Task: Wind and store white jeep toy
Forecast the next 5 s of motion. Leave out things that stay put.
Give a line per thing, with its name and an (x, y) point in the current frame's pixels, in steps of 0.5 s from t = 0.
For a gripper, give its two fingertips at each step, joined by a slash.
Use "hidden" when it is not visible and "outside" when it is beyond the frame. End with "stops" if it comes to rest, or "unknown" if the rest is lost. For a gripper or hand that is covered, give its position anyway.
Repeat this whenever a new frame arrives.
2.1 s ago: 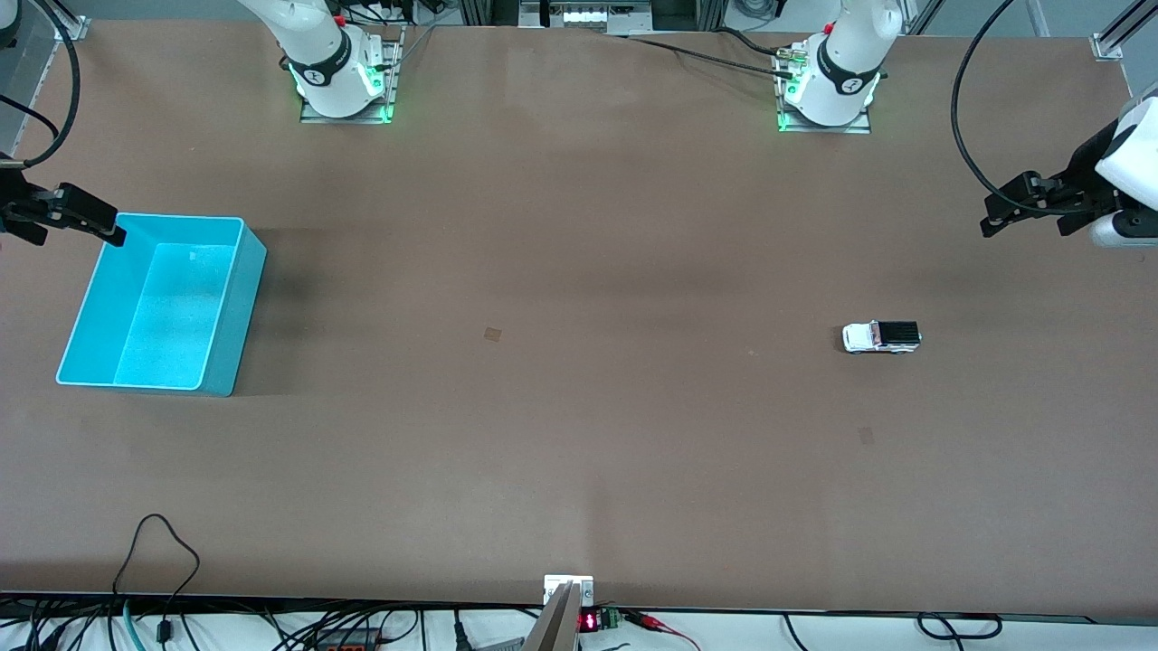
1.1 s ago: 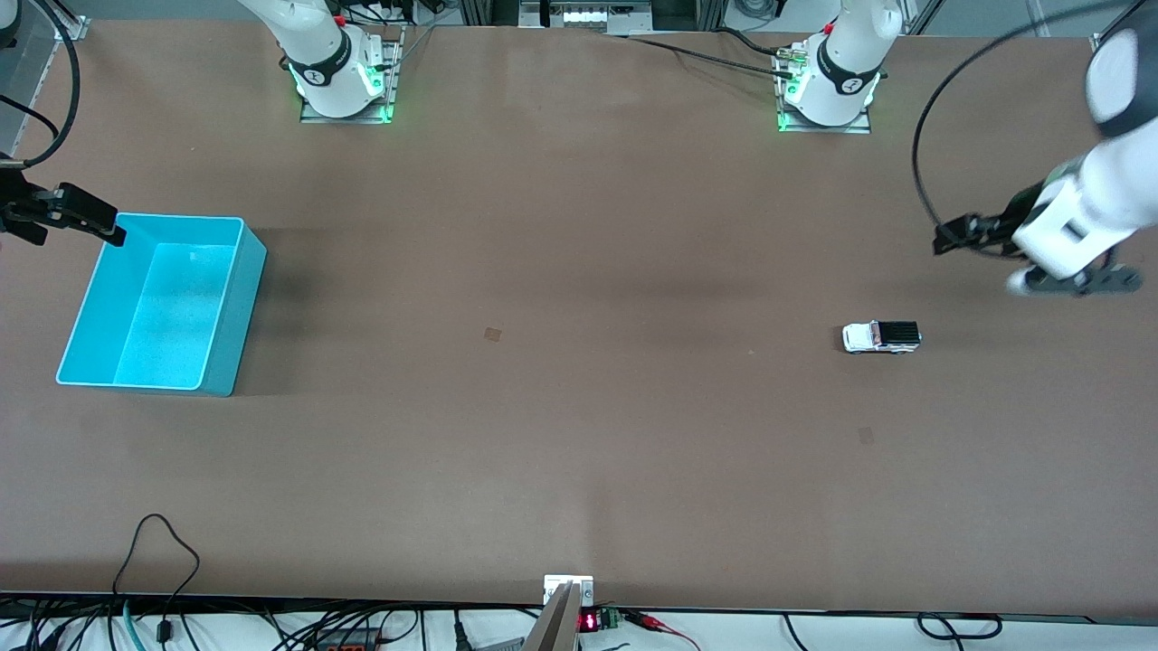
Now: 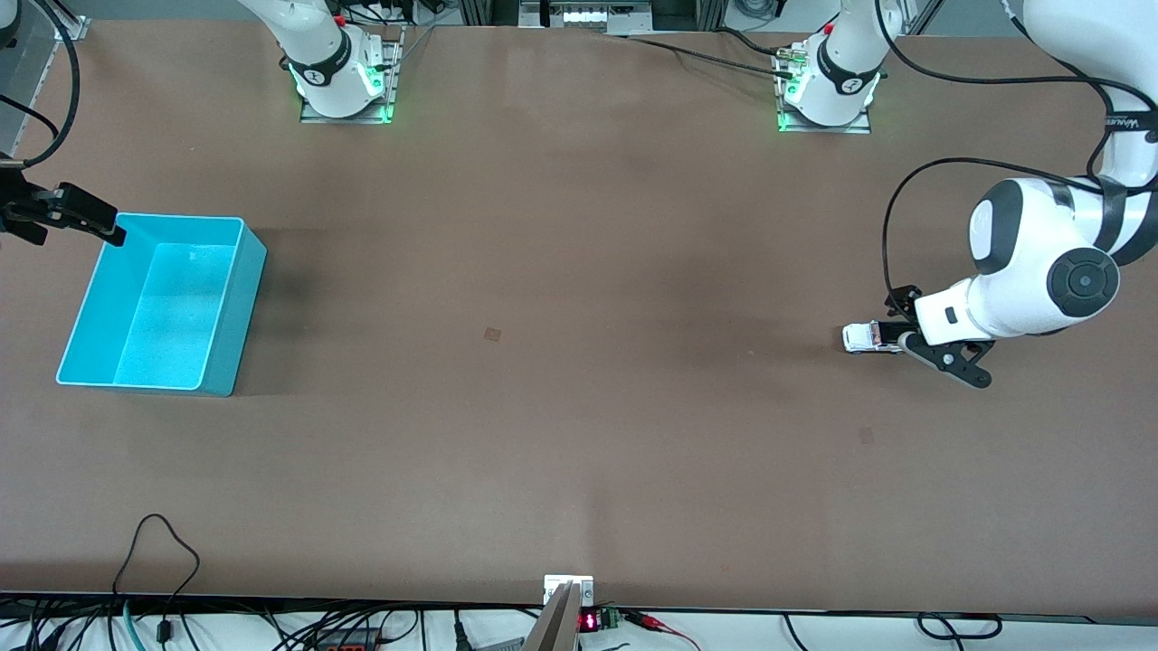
robot's left gripper: (893, 311)/(940, 338) (904, 310)/(930, 354) (899, 311)/(908, 359) (896, 308)/(900, 354) (894, 313)/(900, 358) (893, 315)/(895, 356) (890, 322)/(891, 352) (886, 325)/(887, 350) stops

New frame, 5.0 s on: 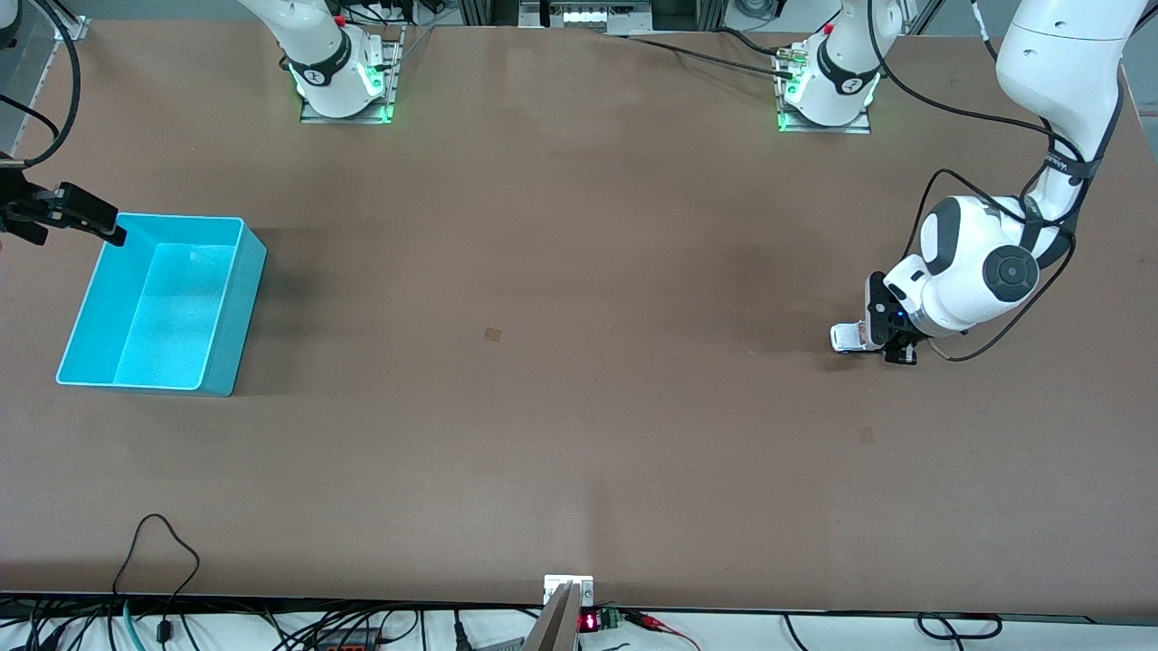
white toy jeep: (868, 338) (872, 336) (876, 336) (892, 336) (907, 336) (925, 335) (944, 335) (944, 335) (943, 335) (920, 335) (865, 336)
robot's left gripper: (878, 325)/(879, 350) (881, 324)/(882, 350) (884, 324)/(886, 349) (900, 323)/(902, 348) (915, 323)/(917, 348) (934, 322)/(936, 347) (954, 322)/(956, 347) (963, 321)/(966, 346) (966, 317)/(968, 347) (980, 300)/(979, 349) (976, 304)/(974, 353)

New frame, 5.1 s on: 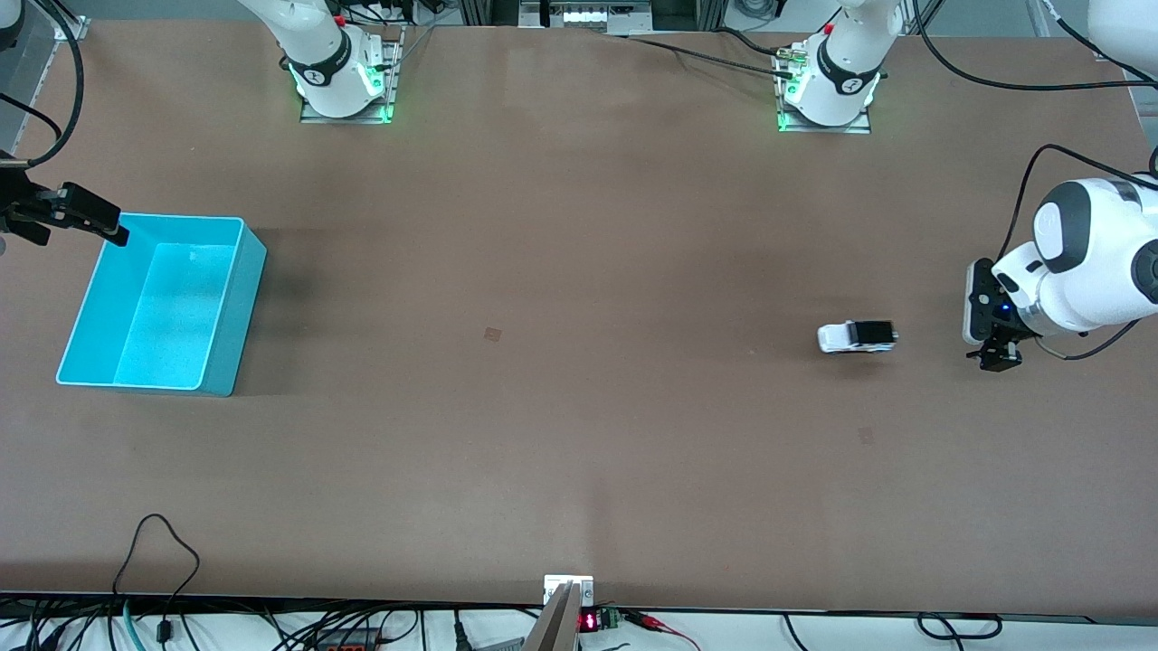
white toy jeep: (856, 336) (771, 340) (681, 343) (587, 345) (513, 348) (462, 348) (432, 349) stops
robot's left gripper: (974, 305)/(972, 354) (968, 309)/(965, 358) (940, 316)/(940, 366) (919, 323)/(933, 375) (919, 338)/(958, 384) (925, 358)/(980, 392) (948, 353)/(1009, 369) (962, 313)/(1028, 312) (982, 278)/(1047, 273) (978, 268)/(1044, 266) (987, 260)/(1054, 259)
robot's right gripper: (49, 239)/(122, 240) (50, 239)/(122, 240) (49, 239)/(122, 240) (49, 238)/(122, 240) (61, 242)/(130, 242) (68, 249)/(135, 250) (112, 264)/(176, 250) (224, 283)/(276, 251) (311, 320)/(344, 272) (371, 329)/(390, 282) (404, 344)/(417, 297)

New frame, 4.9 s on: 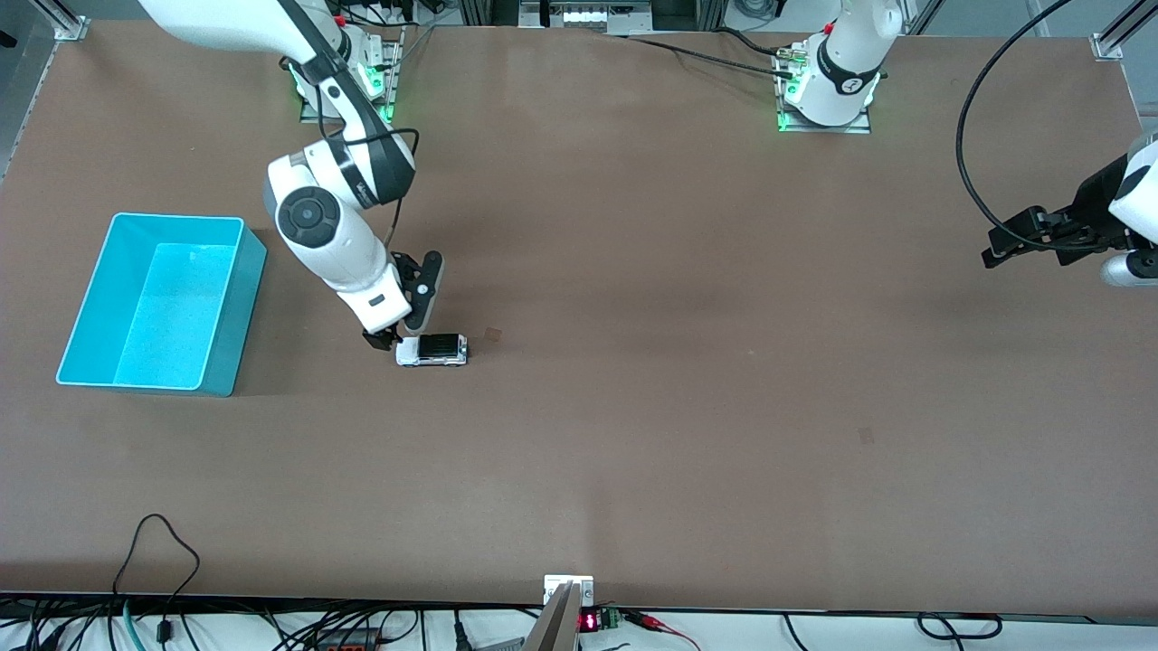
white toy jeep: (432, 349) (432, 349) (432, 349) (432, 349) (399, 356) (316, 350) (200, 317) (166, 300) (175, 295) (185, 295) (193, 295)
robot's right gripper: (397, 340)/(412, 293) (424, 353)/(431, 307) (432, 363)/(439, 317) (435, 363)/(439, 332) (419, 374)/(428, 350) (282, 367)/(306, 347) (165, 327)/(197, 316) (143, 302)/(174, 298) (157, 301)/(185, 301) (176, 297)/(202, 299) (179, 297)/(205, 298)

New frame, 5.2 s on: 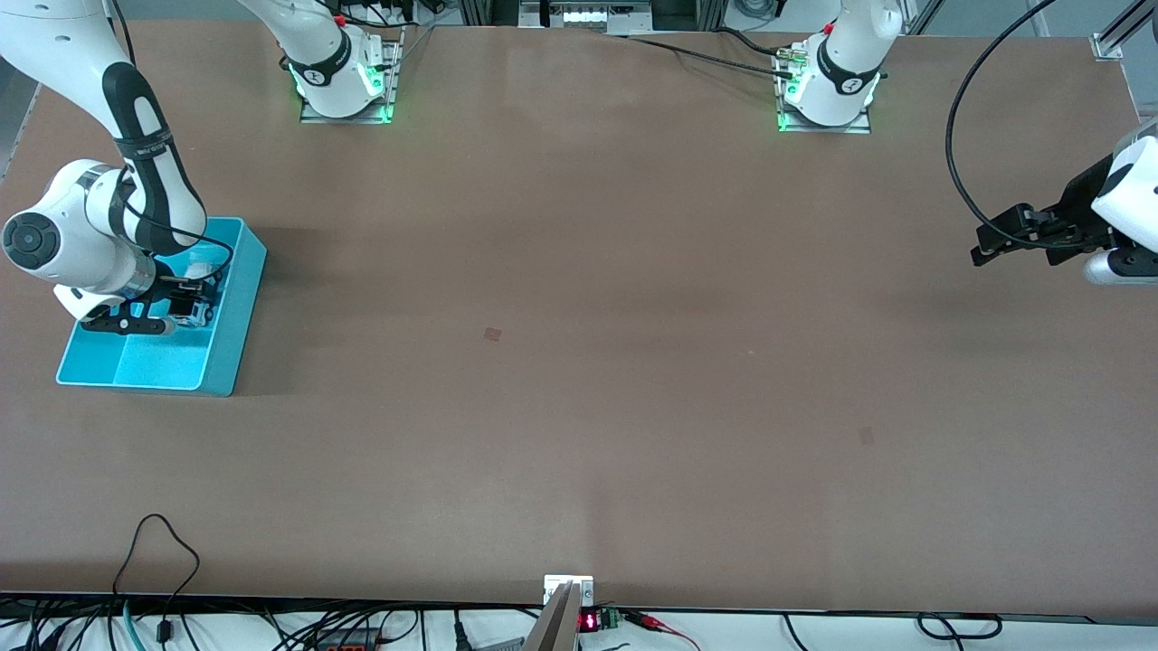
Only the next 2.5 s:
robot's left gripper: (977, 259)/(1045, 259) (967, 256)/(1036, 258) (972, 251)/(1041, 253) (971, 242)/(1040, 244) (970, 232)/(1040, 234) (971, 232)/(1040, 234)
robot's right gripper: (177, 297)/(207, 298) (152, 297)/(202, 300) (78, 296)/(137, 299) (58, 287)/(125, 283) (96, 253)/(167, 247) (82, 209)/(155, 203)

